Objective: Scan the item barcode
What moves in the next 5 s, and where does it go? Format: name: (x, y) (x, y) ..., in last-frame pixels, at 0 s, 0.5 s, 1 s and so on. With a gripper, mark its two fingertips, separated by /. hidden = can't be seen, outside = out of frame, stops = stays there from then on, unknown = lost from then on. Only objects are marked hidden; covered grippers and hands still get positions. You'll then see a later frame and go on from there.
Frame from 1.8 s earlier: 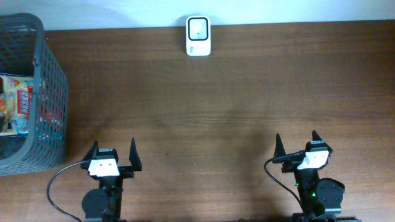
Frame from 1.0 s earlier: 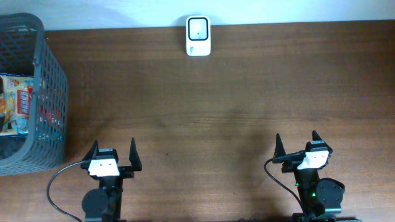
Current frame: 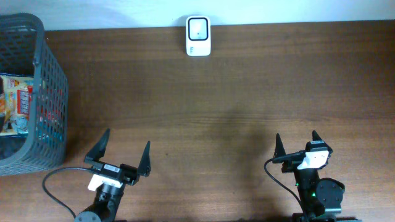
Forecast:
robot's left gripper: (109, 129)/(145, 139) (108, 100)/(144, 114) (114, 103)/(145, 105) (95, 77)/(132, 78) (2, 100)/(34, 75) outside/(14, 76) outside/(14, 81) (0, 118)/(20, 85) (0, 136)/(13, 101) (21, 131)/(31, 106) (30, 131)/(36, 117)

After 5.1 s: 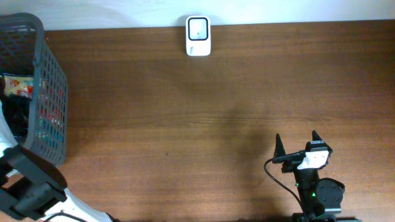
teal bottle: hidden (6, 70) (201, 75) (227, 78) (241, 76) stops
red candy bag: hidden hidden hidden hidden hidden hidden hidden hidden hidden (137, 38) (159, 62)
yellow snack bag: (19, 105) (19, 105) (19, 105) (19, 105) (19, 105) (19, 105) (19, 105) (21, 104) (24, 104) stops
robot's left gripper: (32, 134)/(39, 118) outside (193, 62)/(203, 60) (227, 70)/(236, 73) (240, 70)/(250, 72) (222, 52)/(253, 53) outside (31, 114)/(48, 101) (4, 81)/(4, 81) (126, 29)/(126, 29) (183, 93)/(198, 90)

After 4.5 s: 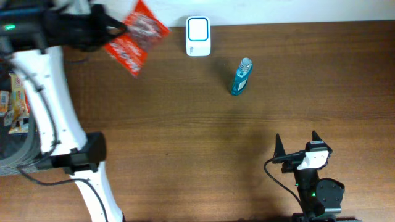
red candy bag: (137, 38) (159, 62) (182, 85) (195, 99) (195, 99) (195, 99) (197, 100) (202, 101) stops
yellow snack bag: (27, 103) (27, 103) (27, 103) (25, 90) (18, 58) (23, 29) (145, 81) (173, 97) stops
robot's left gripper: (126, 29)/(126, 29) (183, 93)/(198, 90) outside (0, 95)/(30, 79) (33, 107)/(33, 107) (3, 21)/(3, 21) (153, 81)/(153, 81) (148, 79)/(164, 76) outside (10, 106)/(22, 101) (20, 116)/(20, 116)

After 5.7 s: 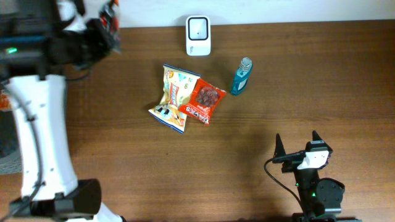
small grey pouch: (110, 22) (141, 77) (149, 92) stops
small orange pack: (9, 100) (9, 100) (9, 100) (9, 100) hidden hidden (137, 54) (162, 94) stops
robot's left gripper: (112, 43)/(112, 43) (144, 95)/(155, 93) (3, 52)/(35, 28) outside/(21, 91) (11, 102)/(23, 100) outside (151, 71)/(151, 71) (134, 75)/(166, 73) (85, 91)/(119, 77) stops
robot's right gripper: (279, 134)/(312, 131) (279, 134)/(312, 131) (279, 134)/(312, 131) (279, 134)/(312, 131) (279, 134)/(312, 131) (279, 134)/(312, 131) (279, 134)/(312, 131) (279, 134)/(311, 131) (275, 135)/(307, 130) (276, 105)/(312, 89) (240, 61)/(271, 63)

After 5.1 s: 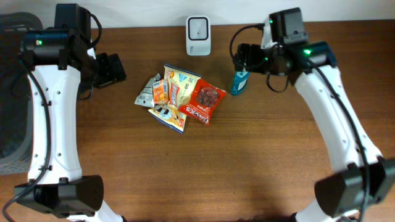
teal bottle: (241, 76) (244, 80) (249, 85) (252, 92) (252, 103) (253, 113) (249, 100) (244, 81) (197, 37) (246, 32) hidden
robot's right gripper: (233, 59)/(261, 62) (232, 66)/(247, 58) (250, 73)/(259, 70) (256, 101)/(266, 100) (259, 111)/(276, 111) (250, 102)/(266, 112) (249, 106)/(269, 117) (237, 70)/(251, 74) (193, 34)/(205, 39) (239, 17)/(251, 26) outside

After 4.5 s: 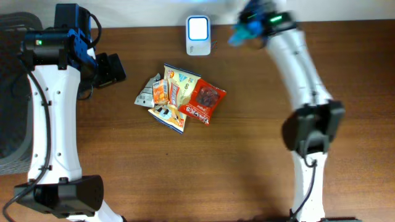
teal bottle: (246, 32) hidden hidden (391, 123) stops
red candy bag: (203, 101) (203, 101) (203, 101) (203, 101) (204, 98) (206, 92) (211, 97) (219, 115) (229, 118) (225, 116) (211, 107)
yellow snack bag: (175, 98) (175, 98) (175, 98) (175, 98) (175, 98) (175, 98) (175, 98) (175, 98) (171, 99) (154, 103) (154, 103)
small grey pouch: (149, 92) (149, 92) (149, 92) (149, 92) (149, 92) (149, 92) (149, 92) (149, 92) (146, 92) (131, 93) (131, 93)
small orange pack: (160, 92) (160, 92) (160, 92) (160, 92) (160, 92) (160, 92) (160, 92) (160, 92) (156, 93) (140, 96) (140, 96)
robot's right gripper: (239, 17)/(251, 26) outside (348, 36)/(369, 56) (192, 130)/(207, 119) (206, 107)/(207, 107) (191, 111)/(211, 95) (197, 98)/(197, 97) (247, 104)/(262, 112) (185, 98)/(192, 98) (232, 111)/(235, 110) (212, 110)/(220, 110)

